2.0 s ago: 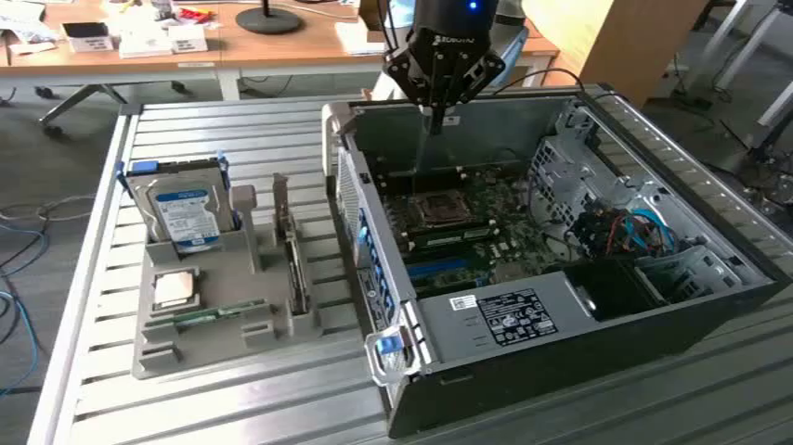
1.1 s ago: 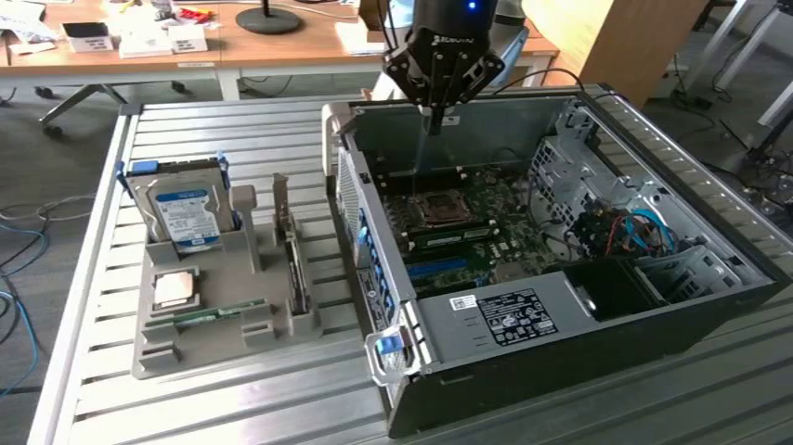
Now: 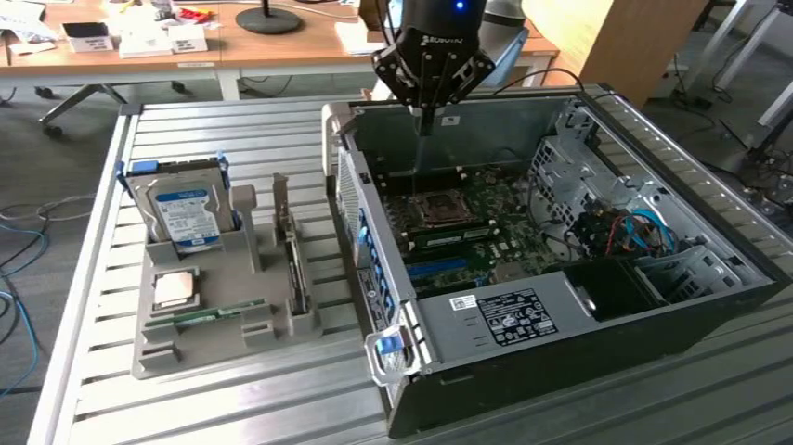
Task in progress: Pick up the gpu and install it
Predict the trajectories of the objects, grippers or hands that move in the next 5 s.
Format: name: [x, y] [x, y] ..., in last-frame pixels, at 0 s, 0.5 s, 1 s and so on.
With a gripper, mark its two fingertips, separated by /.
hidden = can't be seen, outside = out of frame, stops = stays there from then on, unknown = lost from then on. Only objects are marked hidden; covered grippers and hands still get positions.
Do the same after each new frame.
gripper: [421, 132]/[421, 132] [415, 133]/[415, 133] [410, 133]/[410, 133] [406, 134]/[405, 134] [402, 134]/[401, 134] [398, 135]/[397, 135] [393, 135]/[392, 135] [389, 136]/[388, 136] stops

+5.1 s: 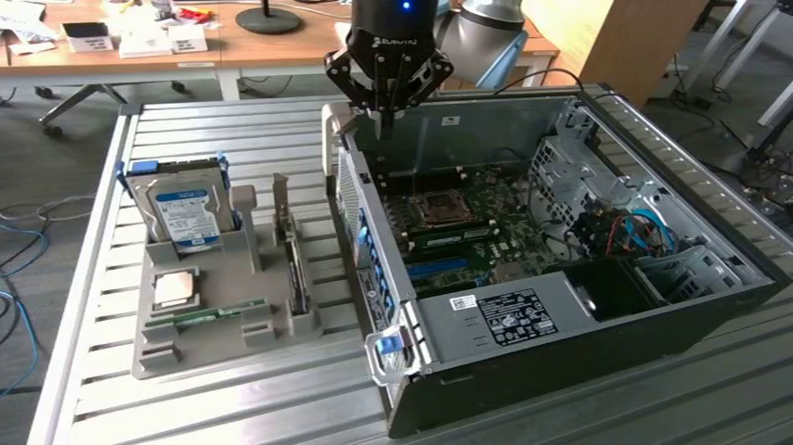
gripper: [383, 136]/[382, 136] [381, 136]/[381, 136] [378, 137]/[378, 137] [376, 137]/[375, 137] [374, 137]/[373, 137] [371, 137]/[370, 137] [364, 138]/[363, 138] [355, 139]/[354, 139] [346, 140]/[345, 140] [340, 141]/[339, 141] [337, 141]/[337, 141]

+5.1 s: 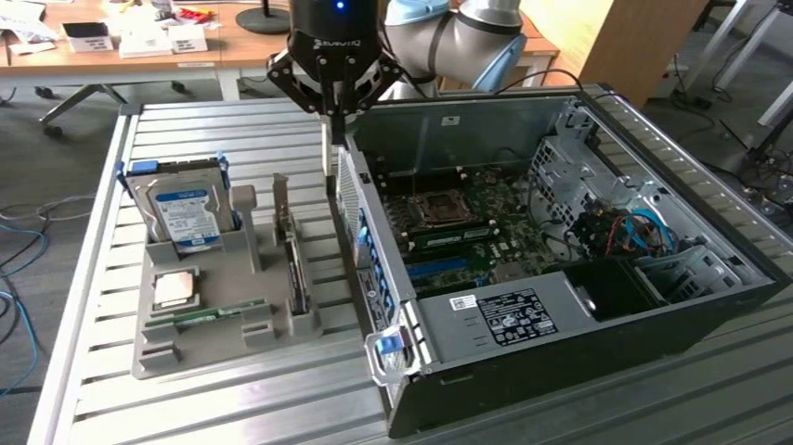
gripper: [336, 141]/[335, 141] [329, 142]/[328, 142] [320, 143]/[320, 143] [310, 144]/[309, 144] [299, 145]/[298, 145] [290, 146]/[289, 146] [286, 147]/[286, 147] [281, 147]/[281, 147] stops

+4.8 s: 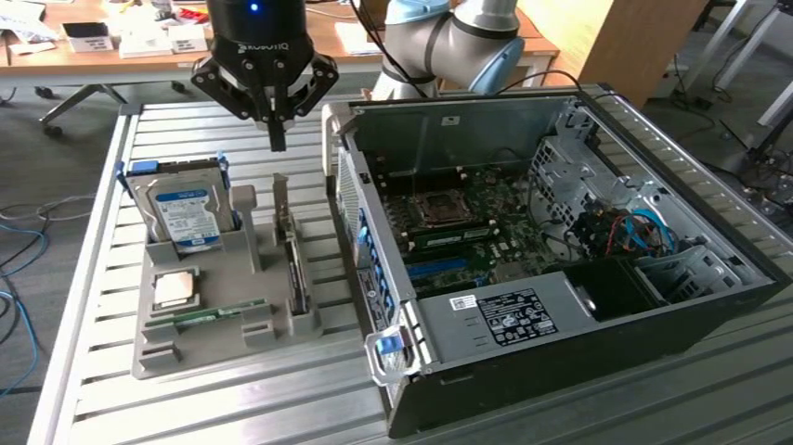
gripper: [278, 148]/[278, 148] [279, 150]/[278, 150] [279, 151]/[278, 151] [279, 151]/[278, 151] [279, 152]/[278, 152] [279, 152]/[278, 152] [276, 153]/[275, 153] [275, 158]/[274, 158] [275, 163]/[275, 163] stops

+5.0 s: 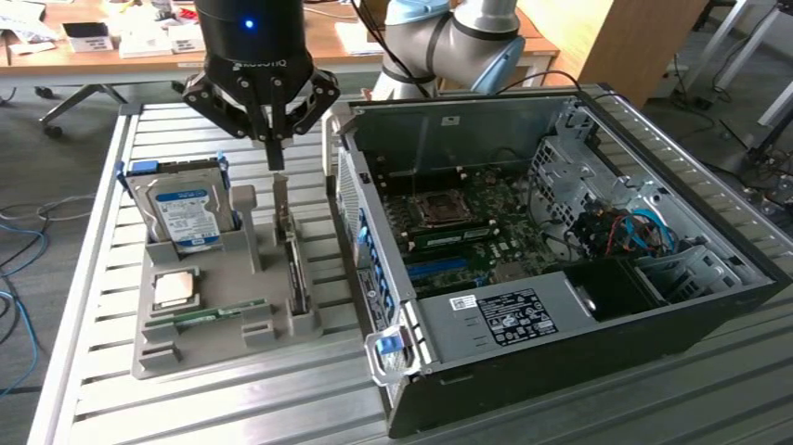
gripper: [277, 167]/[276, 167] [277, 171]/[277, 171] [279, 173]/[279, 173] [280, 174]/[280, 174] [281, 177]/[280, 177] [281, 177]/[280, 177] [281, 178]/[281, 178] [281, 178]/[281, 178] [281, 178]/[281, 178] [282, 178]/[280, 178] [291, 178]/[271, 179]

